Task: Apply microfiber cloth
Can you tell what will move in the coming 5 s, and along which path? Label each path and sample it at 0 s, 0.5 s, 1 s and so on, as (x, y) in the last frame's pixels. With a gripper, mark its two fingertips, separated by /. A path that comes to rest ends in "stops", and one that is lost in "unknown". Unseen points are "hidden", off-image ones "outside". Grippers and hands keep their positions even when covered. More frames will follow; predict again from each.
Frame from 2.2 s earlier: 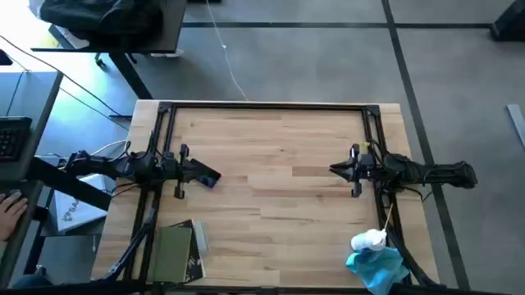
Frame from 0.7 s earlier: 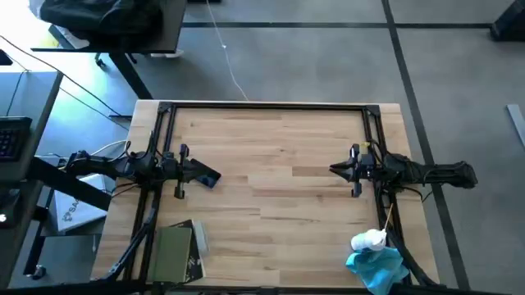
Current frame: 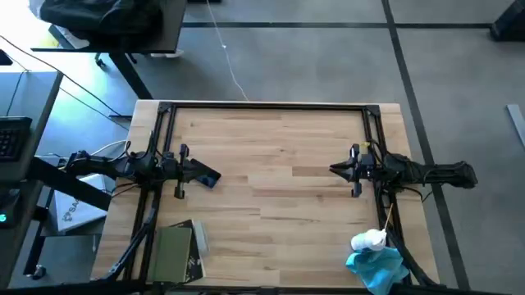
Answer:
left gripper: (207, 170)/(207, 172) (205, 161)/(205, 163) (208, 155)/(208, 158) (212, 151)/(212, 153) (216, 147)/(216, 149) (215, 144)/(215, 147) (221, 150)/(222, 156) (226, 159)/(228, 170) (211, 165)/(210, 178) (206, 167)/(203, 180) (209, 166)/(206, 180)
right gripper: (330, 166)/(330, 170) (330, 166)/(330, 170) (333, 160)/(333, 164) (337, 152)/(337, 156) (338, 148)/(337, 151) (326, 152)/(325, 157) (306, 157)/(305, 163) (285, 161)/(283, 169) (280, 162)/(278, 170) (277, 166)/(275, 174) (275, 170)/(274, 178)

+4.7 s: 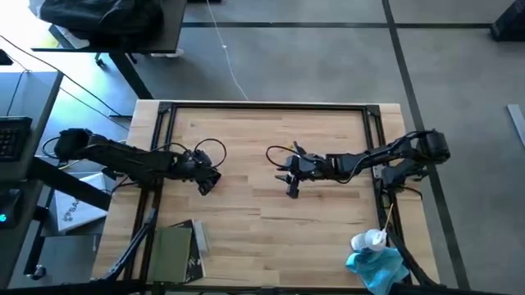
smartphone in pink case: (203, 173) (209, 173) (208, 173) (224, 177) (225, 178) (226, 178) (230, 176) (234, 175) (243, 174) (236, 174) (235, 173)
left gripper: (205, 166)/(201, 179) (212, 166)/(209, 181) (205, 166)/(202, 180) (218, 171)/(214, 184) (213, 171)/(209, 184) (215, 170)/(214, 183) (219, 169)/(219, 182) (223, 169)/(225, 181) (235, 167)/(236, 180) (226, 171)/(231, 182) (220, 171)/(225, 182)
right gripper: (276, 169)/(275, 176) (275, 171)/(273, 179) (274, 170)/(272, 179) (272, 171)/(271, 179) (271, 172)/(269, 180) (268, 172)/(266, 180) (271, 168)/(269, 177) (275, 165)/(273, 174) (268, 168)/(269, 178) stops

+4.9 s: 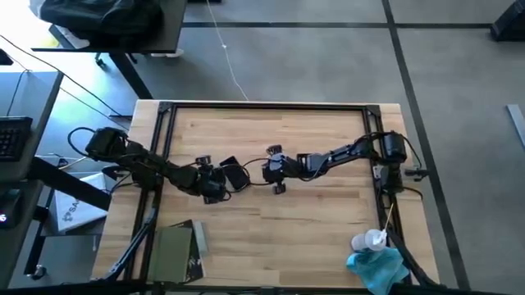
smartphone in pink case: (235, 173) (237, 173) (245, 174) (250, 175) (251, 181) (250, 181) (256, 182) (262, 183) (267, 182) (268, 176) (267, 171)
left gripper: (218, 171)/(223, 182) (226, 170)/(231, 181) (230, 174)/(235, 184) (243, 173)/(247, 183) (242, 176)/(245, 186) (238, 179)/(240, 188) (237, 175)/(239, 184) (236, 170)/(238, 179) (237, 166)/(238, 176) (244, 167)/(245, 178) (250, 165)/(251, 176)
right gripper: (266, 168)/(267, 178) (264, 170)/(267, 179) (262, 173)/(265, 183) (261, 172)/(265, 182) (261, 182)/(263, 190) (258, 182)/(260, 189) (261, 182)/(263, 189) (264, 182)/(266, 188) (266, 180)/(268, 186) (266, 173)/(267, 178) (266, 168)/(266, 172)

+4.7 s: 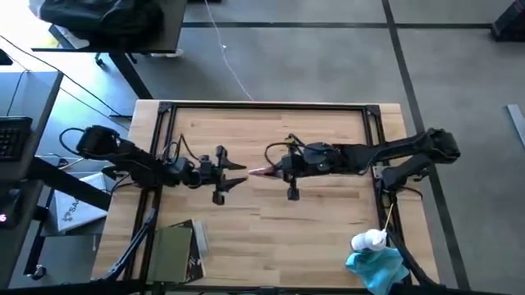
smartphone in pink case: (268, 173) (266, 169) (263, 166) (262, 164) (260, 163) (244, 160) (232, 166) (232, 166) (237, 168) stops
left gripper: (247, 167)/(248, 179) (252, 163)/(252, 174) (258, 158)/(257, 169) (261, 157)/(261, 165) (260, 157)/(260, 162) (245, 151)/(246, 156) (242, 159)/(243, 163) (243, 159)/(244, 164) (247, 162)/(247, 167) stops
right gripper: (267, 170)/(267, 175) (265, 166)/(265, 171) (264, 162)/(264, 167) (263, 159)/(263, 165) (262, 158)/(261, 166) (267, 152)/(265, 166) (289, 170)/(288, 185) (316, 208)/(323, 221) (350, 214)/(361, 224) (365, 231)/(377, 242) (363, 233)/(373, 247)

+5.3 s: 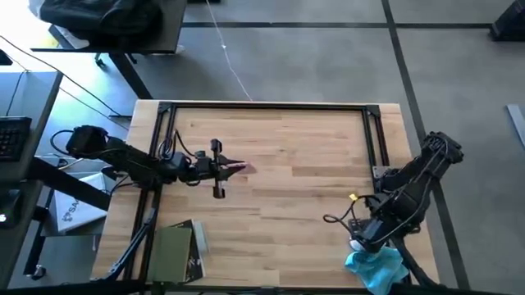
smartphone in pink case: (238, 169) (238, 169) (238, 169) (235, 163) (233, 157) (233, 155) (234, 156) (235, 157) (238, 159) (247, 161) (248, 158)
white squeeze bottle: (367, 240) (365, 238) (348, 234) (328, 213) (304, 201) (291, 201) stops
left gripper: (246, 162)/(246, 167) (246, 162)/(246, 167) (246, 162)/(246, 166) (244, 154)/(246, 159) (241, 145)/(243, 150) (240, 143)/(242, 148) (240, 144)/(242, 149) (240, 145)/(243, 149) (243, 147)/(246, 151) (254, 148)/(256, 153) (253, 146)/(255, 150)
right gripper: (363, 233)/(371, 247) (362, 230)/(369, 244) (344, 226)/(353, 240) (323, 206)/(334, 218) (297, 196)/(311, 205) (283, 198)/(299, 204) (281, 199)/(298, 204) (281, 198)/(298, 204) (279, 196)/(300, 202) (280, 187)/(300, 192) (280, 179)/(296, 180)

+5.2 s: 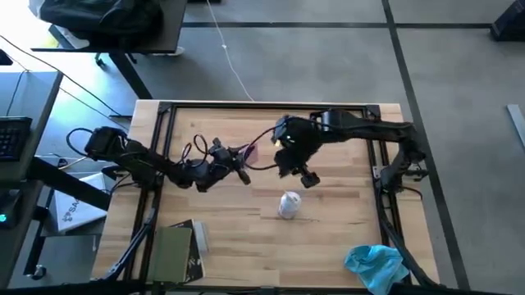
smartphone in pink case: (245, 156) (242, 161) (244, 161) (244, 159) (245, 160) (247, 163) (249, 165) (255, 165) (256, 162) (260, 155) (264, 154)
left gripper: (249, 143)/(252, 147) (248, 147)/(250, 152) (249, 147)/(251, 151) (249, 145)/(251, 149) (249, 147)/(252, 151) (250, 149)/(252, 153) (247, 149)/(250, 153) (250, 148)/(254, 151) (250, 145)/(254, 149) (255, 139)/(259, 142) (264, 139)/(267, 143)
right gripper: (280, 177)/(294, 175) (280, 191)/(287, 188) (283, 190)/(287, 191) (282, 192)/(285, 193) (286, 193)/(289, 194) (286, 194)/(289, 195) (287, 194)/(290, 196) (287, 193)/(291, 195) stops

